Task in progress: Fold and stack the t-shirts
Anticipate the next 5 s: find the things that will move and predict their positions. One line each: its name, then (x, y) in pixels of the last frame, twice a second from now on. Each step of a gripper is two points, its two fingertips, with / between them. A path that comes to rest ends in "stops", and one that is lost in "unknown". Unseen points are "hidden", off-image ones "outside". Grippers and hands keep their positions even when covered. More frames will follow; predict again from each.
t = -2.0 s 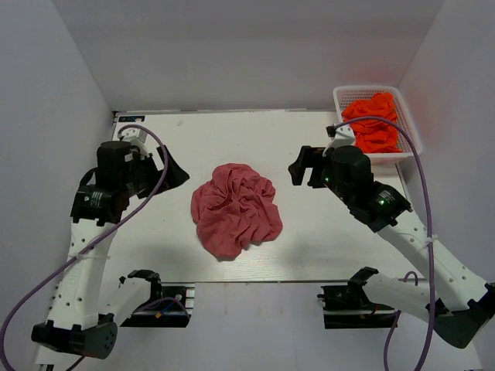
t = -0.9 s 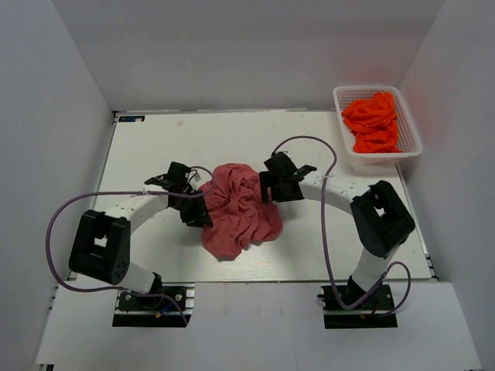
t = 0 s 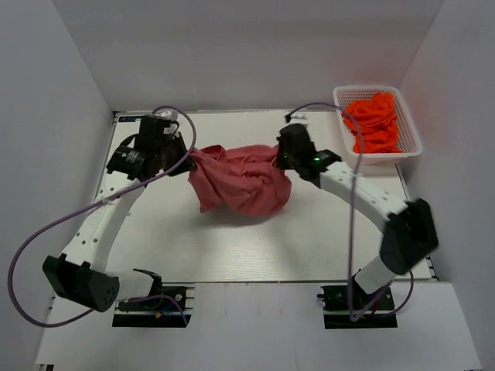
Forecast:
dusty red t-shirt: (241, 179) (270, 144) (274, 162) (273, 173) (271, 171) (271, 154) (271, 152) (271, 152) (271, 153) (261, 167) (261, 169)
robot's left gripper: (195, 166)/(195, 166) (147, 125)/(147, 125) (148, 131)/(148, 131) (177, 159)/(177, 159) (202, 147)/(202, 147) (190, 155)/(211, 145) (187, 196)/(205, 187) (206, 188)/(209, 186) (210, 186)/(210, 186) (202, 193)/(202, 193) (202, 194)/(202, 194)
robot's right gripper: (280, 158)/(280, 158) (380, 111)/(380, 111) (387, 125)/(387, 125) (359, 137)/(359, 137) (325, 122)/(325, 122) (297, 107)/(320, 107) (310, 157)/(334, 162) (312, 190)/(334, 195) (313, 194)/(313, 194) (307, 175)/(307, 175) (303, 172)/(317, 179)

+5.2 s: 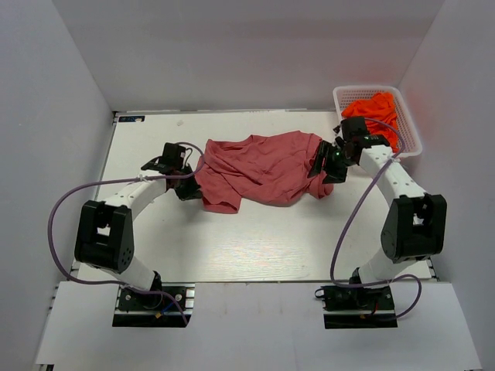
dusty red t-shirt: (261, 169) (263, 169) (261, 162) (258, 154) (234, 162) (233, 217) (241, 242) (245, 239) stops
robot's left gripper: (202, 196)/(202, 196) (201, 197)/(201, 197) (199, 193)/(199, 193) (176, 132)/(176, 132) (76, 88)/(76, 88) outside (105, 71)/(105, 71) (186, 130)/(186, 130) (176, 129)/(198, 122) (186, 157)/(206, 152) (205, 160)/(205, 160)
robot's right gripper: (309, 176)/(322, 182) (306, 172)/(318, 176) (309, 168)/(309, 168) (343, 140)/(343, 140) (403, 106)/(403, 106) outside (393, 124)/(393, 124) (322, 153)/(329, 156) (306, 134)/(327, 139) (305, 183)/(326, 187) (303, 194)/(324, 198)

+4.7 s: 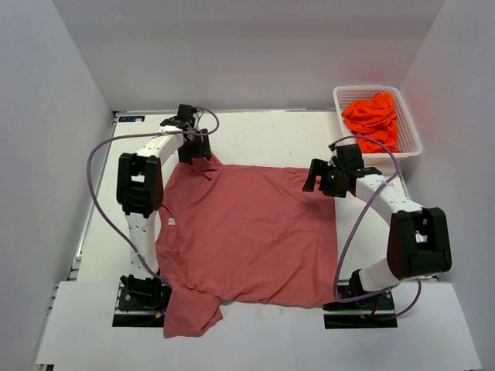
robot's left gripper: (193, 162)/(210, 159) (206, 159)/(206, 159) (208, 125)/(223, 126) (197, 124)/(217, 126) (210, 154)/(224, 154) (225, 155)/(225, 155) (245, 149)/(245, 149) (222, 152)/(243, 154) (189, 175)/(209, 164) (194, 179)/(213, 168) (194, 182)/(212, 170)
robot's right gripper: (304, 189)/(325, 193) (303, 195)/(323, 200) (303, 196)/(324, 200) (305, 189)/(327, 193) (307, 192)/(329, 196) (308, 195)/(329, 199) (308, 196)/(329, 200) (304, 192)/(326, 194) (242, 140)/(259, 132) (219, 153)/(232, 144) (224, 151)/(233, 145)

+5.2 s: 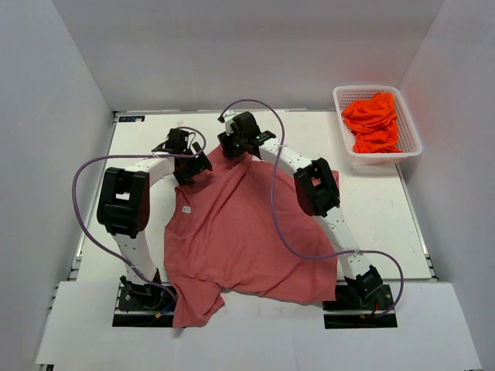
dusty red t-shirt: (249, 231) (249, 231) (249, 231) (248, 231) (247, 230) (247, 230) (245, 219) (242, 196) (242, 192) (242, 192) (242, 178)
robot's left gripper: (194, 182)/(212, 170) (193, 184)/(210, 172) (191, 187)/(208, 175) (185, 196)/(204, 182) (194, 146)/(213, 133) (207, 148)/(226, 140) (188, 144)/(205, 133) (184, 121)/(200, 110) (173, 105)/(193, 94) (176, 188)/(198, 178) (178, 172)/(198, 163)
robot's right gripper: (224, 154)/(232, 149) (232, 147)/(232, 147) (242, 141)/(244, 141) (245, 130)/(255, 129) (266, 147)/(288, 147) (299, 174)/(321, 178) (298, 162)/(318, 166) (284, 127)/(302, 130) (291, 121)/(312, 123) (298, 191)/(320, 196) (296, 173)/(317, 178)

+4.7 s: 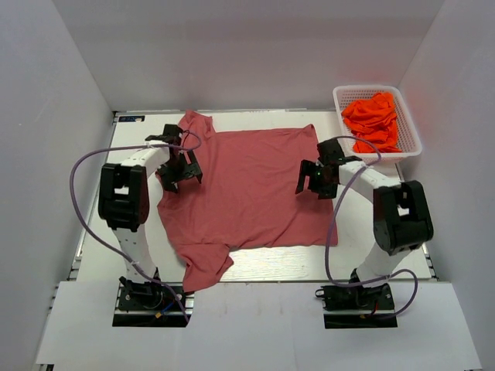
dusty red t-shirt: (242, 192) (242, 172) (241, 170) (241, 170) (241, 170) (242, 172) (242, 176) (242, 177) (242, 177) (243, 176) (244, 170)
robot's left gripper: (177, 192)/(199, 182) (179, 162)/(199, 153) (166, 158)/(189, 148) (196, 184)/(217, 174) (197, 187)/(218, 177) (194, 193)/(215, 183) (193, 197)/(213, 186) (190, 189)/(212, 180) (184, 172)/(207, 163) (188, 156)/(209, 150) (199, 142)/(219, 139)
robot's right gripper: (297, 192)/(318, 197) (295, 165)/(316, 169) (272, 156)/(294, 155) (223, 232)/(244, 228) (221, 232)/(232, 229) (231, 236)/(231, 236) (239, 247)/(239, 247) (243, 247)/(262, 245) (272, 199)/(296, 200) (295, 176)/(316, 179) (297, 154)/(317, 158)

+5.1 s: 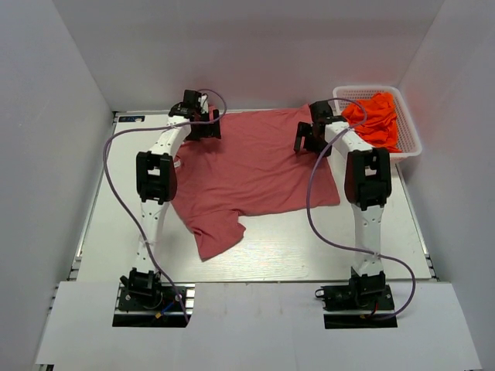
dusty red t-shirt: (244, 168) (244, 168) (244, 168) (244, 168) (244, 169) (244, 170) (245, 179) (249, 182) (250, 171) (250, 164) (249, 161)
robot's left gripper: (201, 139)/(221, 137) (191, 142)/(214, 136) (187, 260)/(208, 251) (205, 254)/(209, 252) (203, 256)/(203, 256) (202, 257)/(202, 257) (198, 266)/(198, 266) (213, 244)/(213, 244) (223, 182)/(223, 182) (204, 156)/(204, 156) (198, 154)/(198, 154)
robot's right gripper: (297, 152)/(317, 156) (314, 141)/(337, 149) (324, 183)/(347, 195) (327, 188)/(348, 200) (331, 199)/(348, 209) (329, 204)/(341, 212) (336, 226)/(336, 226) (337, 227)/(337, 227) (335, 197)/(335, 197) (336, 178)/(336, 178) (332, 163)/(332, 163)

